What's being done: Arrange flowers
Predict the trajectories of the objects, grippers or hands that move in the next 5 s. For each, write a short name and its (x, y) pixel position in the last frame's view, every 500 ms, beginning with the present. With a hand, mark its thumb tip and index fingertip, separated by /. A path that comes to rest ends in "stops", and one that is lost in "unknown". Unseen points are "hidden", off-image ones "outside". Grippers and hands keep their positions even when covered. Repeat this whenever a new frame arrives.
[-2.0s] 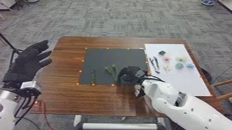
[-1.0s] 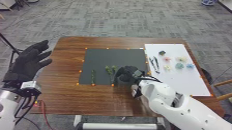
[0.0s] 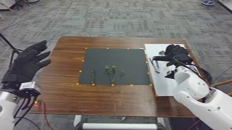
dark green forked stem: (155, 65) (155, 65) (155, 65) (155, 65) hidden hidden hidden hidden (140, 75) stops
right robot hand: (153, 58)/(166, 52) (152, 63)/(161, 56) (152, 68)/(156, 60) (149, 72)/(151, 64) (146, 75)/(148, 67) (148, 72)/(151, 66) (148, 70)/(150, 64) (136, 78)/(137, 71) (135, 81)/(136, 74) (141, 76)/(142, 71) (144, 76)/(145, 69)

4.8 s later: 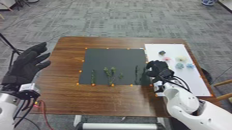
right robot hand: (146, 74)/(147, 67) (141, 78)/(143, 72) (136, 81)/(139, 75) (133, 77)/(136, 71) (134, 73)/(130, 67) (135, 78)/(131, 76) (137, 80)/(137, 78) (136, 76)/(144, 71) (133, 76)/(140, 70) (131, 78)/(135, 71) (130, 80)/(131, 72)

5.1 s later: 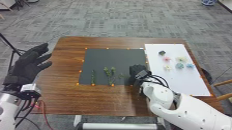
small white flower: (167, 68) (167, 68) hidden hidden hidden hidden hidden (100, 66) (86, 73) (81, 72) (81, 73)
left robot hand: (37, 53)/(47, 44) (37, 53)/(47, 44) (36, 54)/(46, 44) (36, 55)/(45, 45) (35, 55)/(45, 45) (35, 55)/(45, 45) (42, 44)/(51, 34) (50, 32)/(59, 22) (63, 32)/(72, 23) (71, 26)/(82, 19) (73, 25)/(85, 18)
right robot hand: (130, 80)/(130, 72) (129, 77)/(134, 70) (142, 65)/(148, 57) (161, 67)/(169, 58) (162, 68)/(168, 60) (160, 69)/(163, 63) (134, 69)/(135, 62) (104, 68)/(103, 62) (86, 75)/(82, 67) (81, 74)/(77, 65) (80, 76)/(77, 68)

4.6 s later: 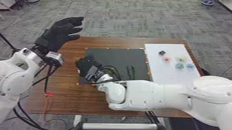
small white flower: (81, 71) (81, 74) (81, 76) (81, 76) (81, 76) (81, 76) (81, 76) hidden hidden hidden hidden
left robot hand: (72, 26)/(83, 18) (74, 25)/(85, 18) (75, 25)/(87, 18) (73, 26)/(85, 19) (59, 24)/(72, 16) (55, 35)/(67, 27) (54, 35)/(66, 26) (57, 32)/(69, 23) (59, 31)/(70, 23) (59, 32)/(70, 23) (58, 33)/(69, 25)
right robot hand: (80, 73)/(76, 65) (80, 76)/(77, 68) (80, 79)/(77, 72) (83, 76)/(81, 68) (88, 71)/(85, 59) (97, 74)/(91, 67) (84, 81)/(78, 75) (80, 82)/(75, 76) (80, 82)/(77, 76) (80, 82)/(79, 76) (83, 79)/(81, 74)

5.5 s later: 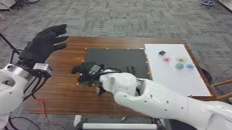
pale teal flower: (179, 66) (179, 66) (179, 66) (179, 66) hidden hidden (105, 56) hidden hidden hidden hidden
left robot hand: (55, 34)/(66, 25) (48, 39)/(59, 30) (43, 42)/(55, 32) (41, 41)/(52, 31) (38, 40)/(50, 30) (42, 35)/(53, 25) (47, 29)/(57, 19) (51, 23)/(62, 13) (56, 20)/(68, 11) (59, 21)/(72, 12) (61, 21)/(73, 12)
right robot hand: (79, 79)/(72, 73) (141, 70)/(142, 62) (179, 68)/(185, 60) (175, 68)/(179, 61) (170, 67)/(172, 61) (138, 60)/(138, 54) (104, 58)/(100, 50) (87, 63)/(83, 55) (87, 64)/(83, 56) (90, 67)/(85, 58) (91, 67)/(87, 59)

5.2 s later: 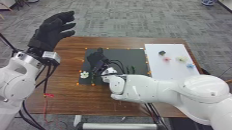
left robot hand: (61, 21)/(74, 12) (61, 22)/(73, 13) (60, 22)/(72, 13) (60, 22)/(72, 12) (55, 26)/(67, 16) (48, 33)/(59, 23) (40, 40)/(51, 30) (38, 43)/(49, 34) stops
right robot hand: (92, 67)/(87, 59) (92, 67)/(88, 59) (93, 66)/(88, 57) (93, 65)/(89, 56) (114, 64)/(112, 55) (147, 64)/(150, 54) (180, 63)/(187, 54) (187, 68)/(193, 58) (187, 70)/(192, 61) (186, 68)/(190, 62) (183, 66)/(187, 61)

